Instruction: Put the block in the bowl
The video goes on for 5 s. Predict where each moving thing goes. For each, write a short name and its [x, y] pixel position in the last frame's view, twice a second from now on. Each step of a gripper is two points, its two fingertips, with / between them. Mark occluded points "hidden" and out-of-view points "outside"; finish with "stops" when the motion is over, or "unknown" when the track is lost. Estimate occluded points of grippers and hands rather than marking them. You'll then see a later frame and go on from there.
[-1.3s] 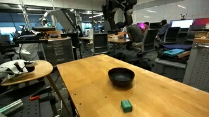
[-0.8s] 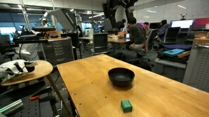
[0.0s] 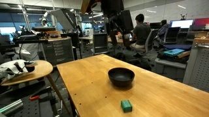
green block: [126, 106] [126, 106] [126, 106] [126, 106] [126, 106] [126, 106] [127, 101] [130, 90] [129, 80] [121, 73] [117, 72]
gripper: [128, 46]/[116, 45] [128, 69]/[118, 63] [128, 87]/[120, 77] [128, 100]/[121, 88] [130, 109]/[123, 95] [128, 111]/[123, 101] [128, 110]/[124, 103] [134, 100]/[129, 94] [132, 76]/[127, 73] [123, 68]/[118, 66] [119, 73]/[114, 71]

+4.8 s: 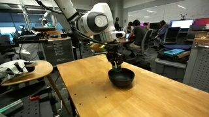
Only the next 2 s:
green block: [117, 69] [118, 75] [122, 79] stops
gripper: [119, 70]/[115, 68] [121, 77]/[116, 75] [127, 77]/[118, 74] [134, 72]/[123, 68] [136, 65]/[125, 62]

